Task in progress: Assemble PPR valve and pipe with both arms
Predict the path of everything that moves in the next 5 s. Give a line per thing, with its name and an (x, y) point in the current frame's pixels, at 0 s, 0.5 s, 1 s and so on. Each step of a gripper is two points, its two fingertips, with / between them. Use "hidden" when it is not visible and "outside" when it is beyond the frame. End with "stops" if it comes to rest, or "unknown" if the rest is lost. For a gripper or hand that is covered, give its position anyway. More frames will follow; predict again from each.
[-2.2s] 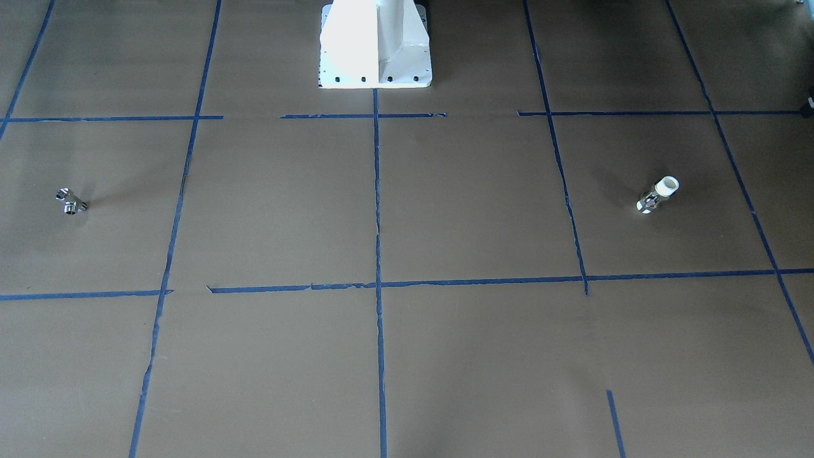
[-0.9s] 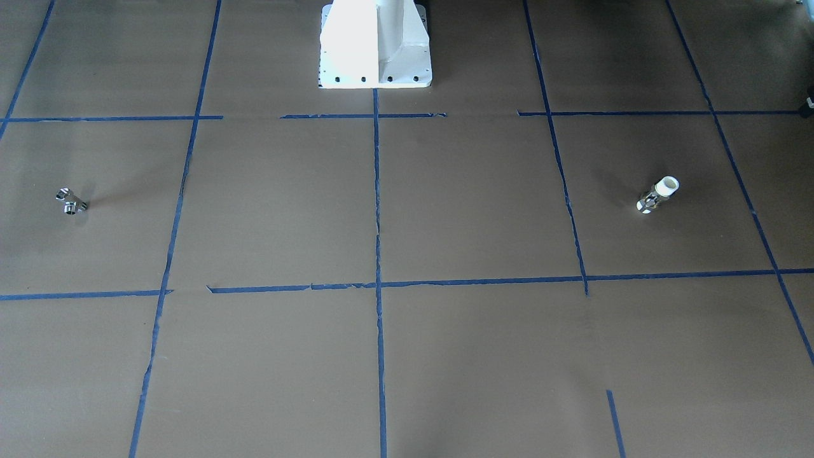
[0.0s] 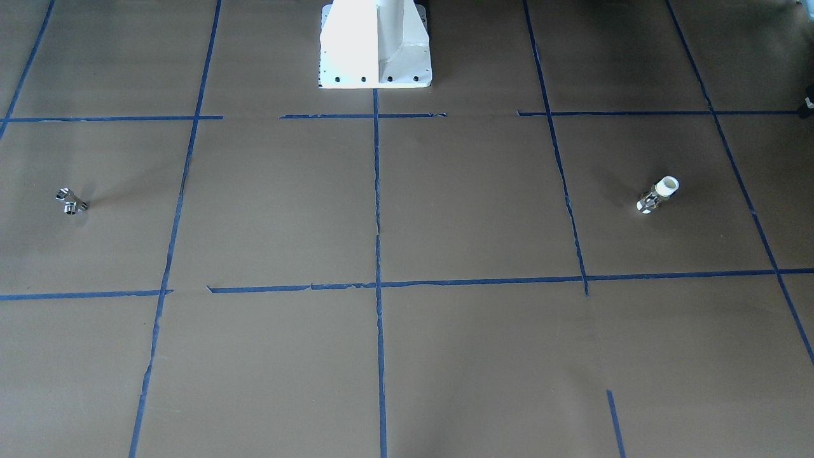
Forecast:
white and brass PPR valve: (658, 195) (658, 195) (658, 195) (657, 195) (657, 195) (657, 195) (629, 195) (579, 195) (509, 194) (419, 191) (379, 194)
robot's left gripper: outside/(802, 114) (808, 134)/(762, 131) (720, 161)/(677, 158) (698, 178)/(654, 176) (691, 188)/(650, 186) (676, 191)/(656, 190) (671, 189)/(654, 188) (631, 193)/(614, 192) (511, 182)/(494, 182) (423, 186)/(406, 185) (386, 189)/(369, 189)

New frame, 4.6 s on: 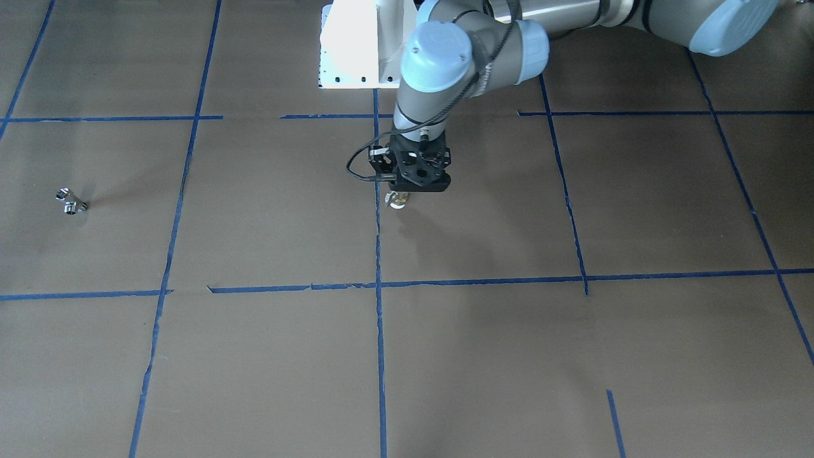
white and brass PPR valve: (399, 191) (373, 195) stops
robot's left gripper: (411, 185)/(394, 185) (385, 190)/(367, 190) (384, 191)/(367, 191) (385, 192)/(368, 192) (388, 192)/(371, 192) (393, 191)/(365, 191) (404, 180)/(357, 178) (419, 169)/(372, 167) stops
robot's right gripper: outside outside outside outside outside outside outside (37, 170)/outside (70, 181)/(22, 190) (85, 193)/(39, 203) (85, 200)/(50, 208)

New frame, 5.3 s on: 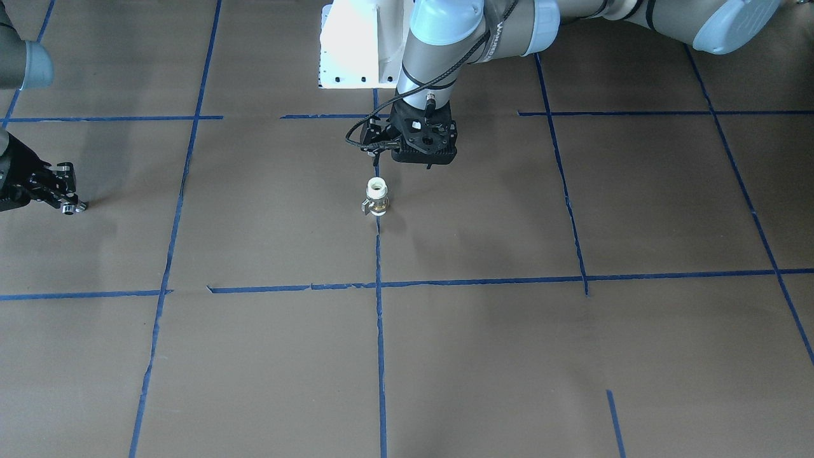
small chrome pipe fitting: (71, 201) (157, 186) (243, 171) (317, 163) (359, 173) (377, 177) stops
robot's left gripper: (425, 167)/(377, 165) (427, 168)/(379, 165) (454, 159)/(406, 155) (472, 162)/(426, 157) stops
robot's right gripper: (79, 202)/(60, 206) (97, 194)/(83, 197) (212, 176)/(199, 177) (337, 164)/(323, 163) (386, 179)/(372, 177) (389, 179)/(376, 177) (386, 177)/(372, 174) (384, 180)/(370, 177) (381, 182)/(368, 179) (384, 181)/(366, 177) (391, 180)/(361, 174)

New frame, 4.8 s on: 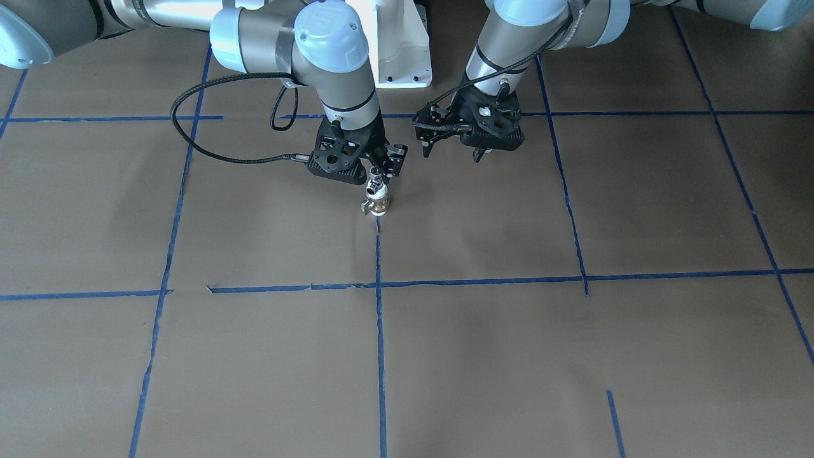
robot's left gripper: (472, 161)/(427, 156) (474, 159)/(428, 155) (502, 150)/(457, 146) (565, 153)/(519, 146) (675, 161)/(626, 150) (800, 153)/(748, 138) outside outside outside outside outside
robot's right gripper: (387, 181)/(364, 176) (392, 177)/(346, 168) (291, 153)/(246, 145) (142, 156)/(90, 154) outside outside outside outside outside stops

